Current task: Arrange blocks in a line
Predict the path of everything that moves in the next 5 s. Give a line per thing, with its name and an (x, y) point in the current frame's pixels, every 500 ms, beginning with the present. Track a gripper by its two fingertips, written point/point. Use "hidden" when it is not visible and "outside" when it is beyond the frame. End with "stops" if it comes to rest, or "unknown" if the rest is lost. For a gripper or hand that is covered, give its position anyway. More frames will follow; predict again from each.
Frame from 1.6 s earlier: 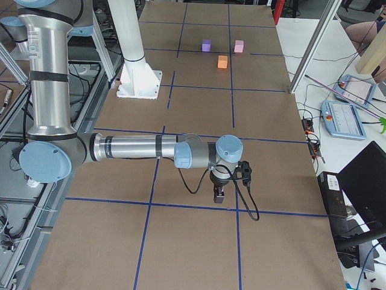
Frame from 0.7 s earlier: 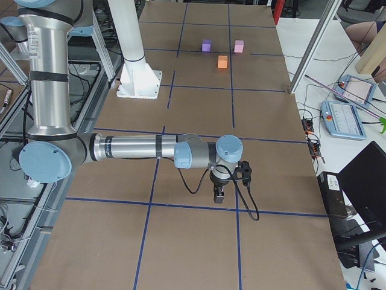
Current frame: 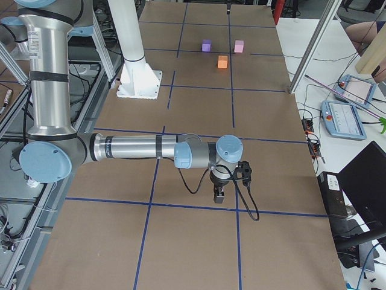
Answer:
orange block: (223, 62) (223, 62) (223, 62) (223, 62) (223, 62) (223, 62) (223, 62) (224, 58) (227, 54) (228, 50) (228, 45)
robot's left gripper: (225, 10)/(224, 16) (223, 35)/(220, 41) (221, 45)/(219, 52) (221, 50)/(221, 57) (221, 54)/(221, 61) (220, 57)/(220, 63) (220, 58)/(220, 65) (219, 61)/(219, 67) (219, 63)/(219, 67) (224, 50)/(224, 54) (223, 38)/(223, 42)

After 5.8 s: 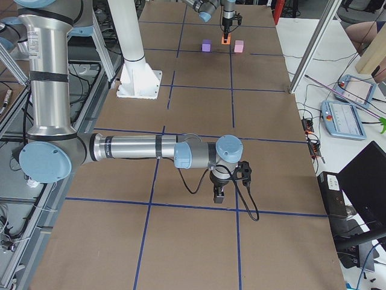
orange block: (226, 39) (225, 42) (224, 45) stops
robot's left gripper: (222, 40)/(221, 44) (220, 44)/(220, 47) (219, 47)/(219, 50) (218, 48)/(218, 52) (218, 48)/(218, 52) (218, 48)/(218, 51) (218, 46)/(218, 52) (220, 43)/(220, 49) (222, 34)/(222, 39) (224, 21)/(224, 27) (229, 3)/(229, 10)

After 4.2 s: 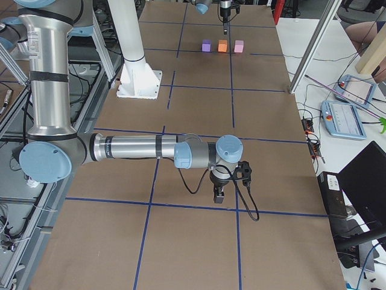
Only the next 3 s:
robot's left gripper: (222, 30)/(222, 36) (226, 15)/(226, 21) outside/(228, 4) outside outside outside outside

